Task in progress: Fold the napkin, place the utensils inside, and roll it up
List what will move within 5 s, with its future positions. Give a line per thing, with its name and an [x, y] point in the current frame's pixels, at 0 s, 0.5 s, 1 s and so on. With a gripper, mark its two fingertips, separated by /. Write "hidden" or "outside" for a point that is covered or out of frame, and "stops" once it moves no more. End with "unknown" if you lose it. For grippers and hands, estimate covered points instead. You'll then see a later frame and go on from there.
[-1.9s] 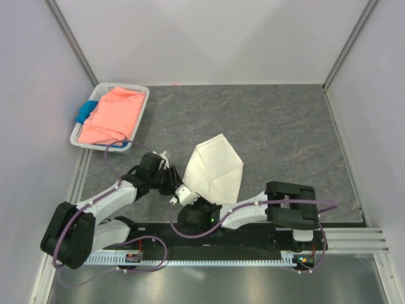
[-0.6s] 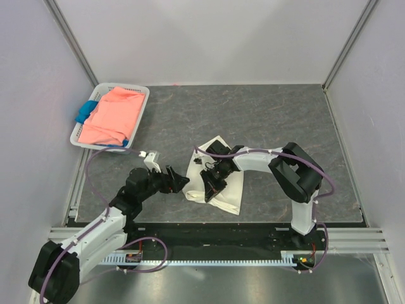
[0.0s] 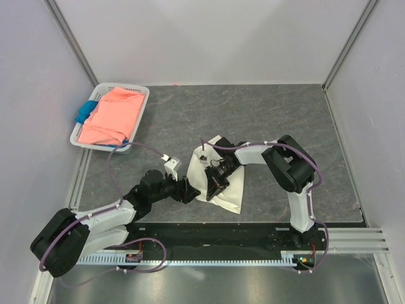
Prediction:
robot's left gripper: [190, 185]/[200, 191] [194, 185]/[194, 185] [189, 185]/[189, 185] [190, 186]/[190, 186] [190, 186]/[190, 186] [190, 187]/[190, 187] [189, 187]/[192, 187] [175, 181]/[189, 182] [173, 185]/[190, 187] [175, 187]/[191, 189] [180, 185]/[189, 186]
robot's right gripper: [208, 199]/[208, 199] [208, 197]/[208, 197] [205, 186]/[212, 185] [209, 196]/[220, 184] [208, 206]/[218, 191] [210, 207]/[218, 196] [215, 204]/[215, 204] [212, 204]/[212, 204] stops

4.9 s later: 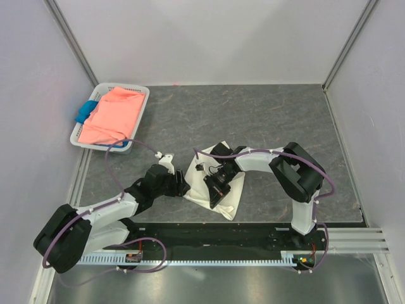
robot's left gripper: [180, 185]/[190, 186] [186, 184]/[186, 184] [188, 183]/[188, 183] stops
robot's right gripper: [211, 206]/[211, 206] [212, 204]/[212, 204] [211, 194]/[220, 185] [216, 213]/[226, 198] [219, 218]/[228, 206] [225, 212]/[229, 208] [230, 207]/[230, 207] [227, 207]/[237, 201] [216, 220]/[225, 211] [221, 216]/[231, 209] [225, 218]/[235, 212]

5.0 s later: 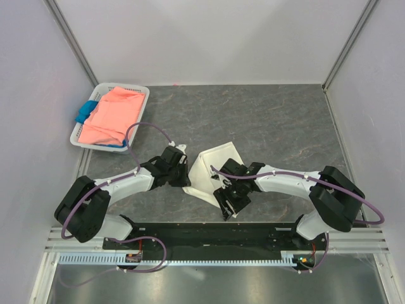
robot's left gripper: [190, 184]/[190, 184] [190, 184]/[190, 184] [190, 183]/[190, 183] [191, 184]/[191, 184] [185, 184]/[194, 184] [173, 183]/[190, 183] [176, 183]/[192, 185] [176, 183]/[189, 184] [179, 180]/[190, 182] [179, 178]/[189, 179] [182, 179]/[187, 179]
robot's right gripper: [225, 219]/[235, 212] [214, 201]/[220, 195] [201, 201]/[206, 196] [201, 198]/[205, 194] [205, 195]/[208, 192] [205, 194]/[207, 192] [202, 193]/[204, 191] stops

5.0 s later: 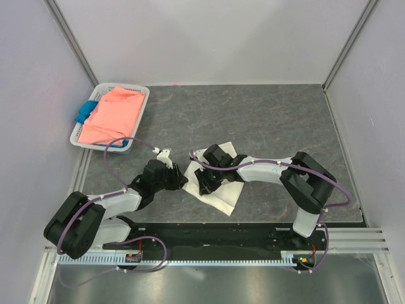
white cloth napkin: [218, 177] [218, 177] [218, 176] [218, 175] [218, 175] [216, 175] [208, 179] [211, 190] [213, 190] stops
robot's left gripper: [183, 179]/[187, 179] [188, 177]/[188, 177] [189, 176]/[189, 176] [189, 176]/[189, 176] [189, 176]/[189, 176] [183, 177]/[192, 177] [166, 179]/[182, 176] [173, 183]/[187, 184] [176, 188]/[188, 188] [181, 191]/[187, 191] [185, 193]/[185, 193]
robot's right gripper: [201, 194]/[203, 192] [201, 199]/[209, 190] [200, 197]/[209, 185] [198, 200]/[204, 191] [201, 197]/[206, 189] [201, 193]/[203, 190] [195, 199]/[195, 197] [199, 208]/[200, 208] [203, 208]/[203, 208] [204, 207]/[205, 207] [204, 204]/[206, 204]

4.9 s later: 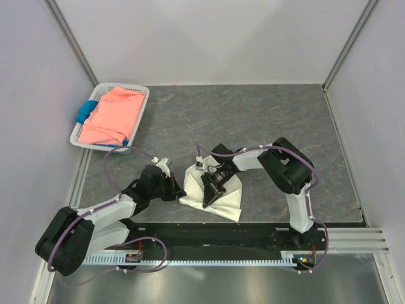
robot's left gripper: [185, 193]/[185, 193] [187, 193]/[187, 193] [187, 193]/[187, 193] [186, 192]/[186, 192] [176, 186]/[188, 185] [168, 182]/[183, 181] [177, 190]/[187, 190] [181, 192]/[188, 192] [184, 192]/[184, 192] [183, 190]/[183, 190] [183, 189]/[183, 189]
robot's right gripper: [204, 206]/[205, 206] [202, 193]/[211, 185] [207, 211]/[215, 195] [210, 206]/[213, 198] [207, 206]/[207, 205] [205, 213]/[206, 212] [205, 213]/[206, 212] [205, 213]/[205, 212] [204, 211]/[207, 208] [204, 198]/[211, 186] [202, 209]/[208, 194]

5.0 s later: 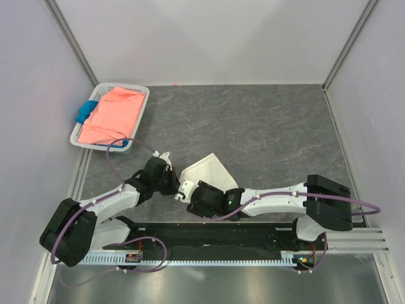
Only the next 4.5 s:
robot's left gripper: [183, 189]/[183, 189] [184, 188]/[184, 188] [184, 188]/[184, 188] [173, 182]/[185, 181] [172, 190]/[185, 188] [179, 190]/[183, 189] [182, 192]/[182, 192] stops
robot's right gripper: [202, 209]/[208, 194] [201, 208]/[206, 195] [202, 205]/[204, 200] [202, 205]/[203, 203] [201, 207]/[202, 206] [201, 209]/[202, 207] [203, 205]/[209, 199] [205, 207]/[212, 192] [204, 207]/[211, 193] [203, 202]/[205, 198]

